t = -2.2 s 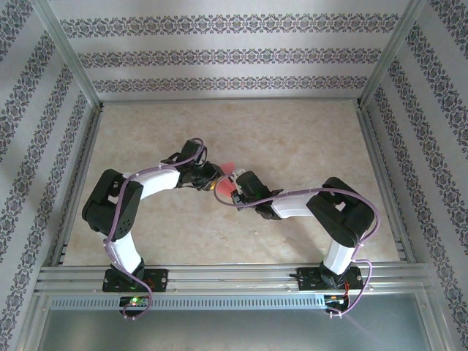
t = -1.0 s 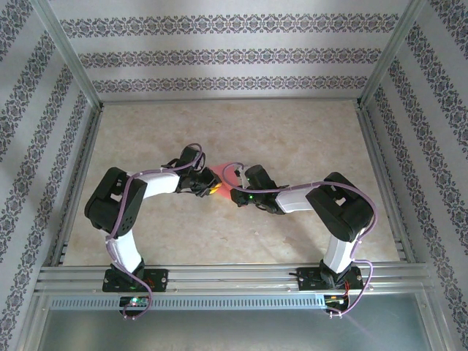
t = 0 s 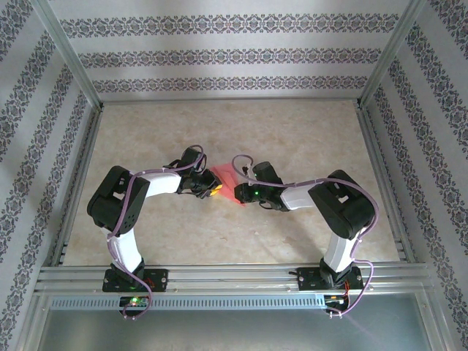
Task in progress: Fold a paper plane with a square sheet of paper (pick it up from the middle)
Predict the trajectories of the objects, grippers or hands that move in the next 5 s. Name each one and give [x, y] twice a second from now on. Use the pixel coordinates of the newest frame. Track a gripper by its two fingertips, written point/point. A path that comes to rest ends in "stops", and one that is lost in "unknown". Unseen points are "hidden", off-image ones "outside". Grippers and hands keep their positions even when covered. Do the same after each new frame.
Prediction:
robot's left gripper: [218, 189]/[220, 187] [218, 190]/[220, 187] [218, 190]/[220, 187] [222, 185]/[224, 182] [227, 181]/[231, 177] [226, 186]/[231, 182] stops

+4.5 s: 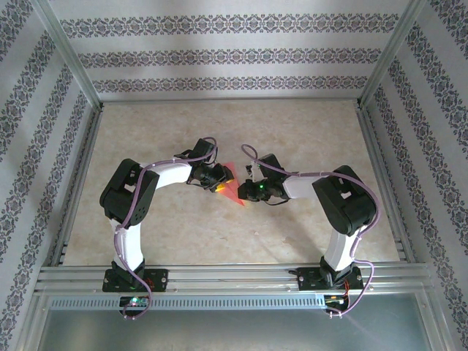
robot's left gripper: [224, 187]/[232, 182] [224, 187]/[232, 181] [225, 184]/[233, 179] [230, 181]/[234, 179] [233, 182]/[235, 180] stops

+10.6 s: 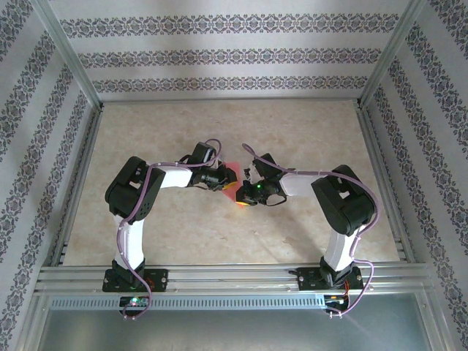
robot's left gripper: [234, 184]/[237, 182] [231, 174]/[235, 172] [230, 185]/[234, 183] [231, 186]/[234, 184] [229, 185]/[232, 183] [235, 182]/[239, 180] [235, 189]/[238, 188] stops
robot's right gripper: [236, 201]/[237, 201] [240, 204]/[242, 205] [242, 207]/[243, 207] [242, 207]/[243, 207] [242, 207]/[243, 207] [242, 207]/[243, 207] [243, 207]/[243, 207] [243, 207]/[243, 207] [242, 201]/[243, 201] [241, 202]/[242, 203] [249, 214]/[250, 214]

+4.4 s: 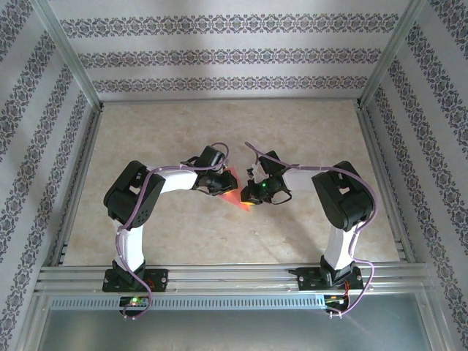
robot's left gripper: [233, 189]/[236, 188] [233, 189]/[235, 188] [233, 190]/[236, 188] [233, 189]/[236, 188] [235, 191]/[236, 191] [237, 195]/[238, 194] [236, 192]/[237, 192] [223, 179]/[225, 178] [215, 170]/[216, 170] [196, 151]/[201, 149] [197, 181]/[207, 172]
robot's right gripper: [241, 202]/[241, 202] [247, 211]/[248, 211] [246, 204]/[247, 204] [242, 201]/[243, 201] [243, 201]/[243, 201] [242, 201]/[243, 201] [242, 202]/[243, 202] [242, 202]/[242, 202] [242, 202]/[242, 202] [240, 196]/[241, 197] [239, 174]/[247, 176]

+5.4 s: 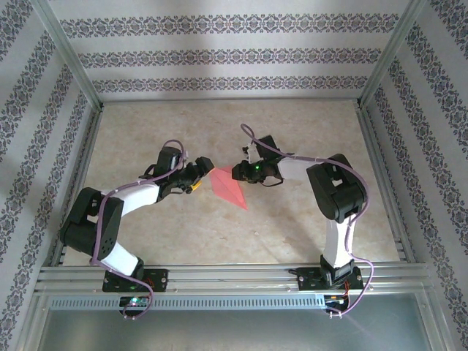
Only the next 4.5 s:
pink folded paper: [227, 185] [227, 173] [226, 161] [224, 154] [224, 154] [220, 153] [198, 150] [177, 159] [184, 165] [191, 171]
robot's left gripper: [201, 181]/[214, 168] [204, 179]/[218, 166] [216, 162]/[225, 153] [228, 157]/[231, 152] [230, 156]/[231, 154] [227, 159]/[228, 158] [201, 152]/[204, 151] [184, 162]/[187, 163] [191, 178]/[193, 180] [199, 180]/[206, 184]
robot's right gripper: [232, 177]/[236, 178] [231, 177]/[231, 177] [231, 150]/[231, 150] [229, 145]/[229, 145] [230, 146]/[230, 146] [246, 142]/[249, 149] [269, 141]/[283, 146] [288, 146]/[311, 152] [294, 149]/[315, 158] [290, 150]/[310, 161]

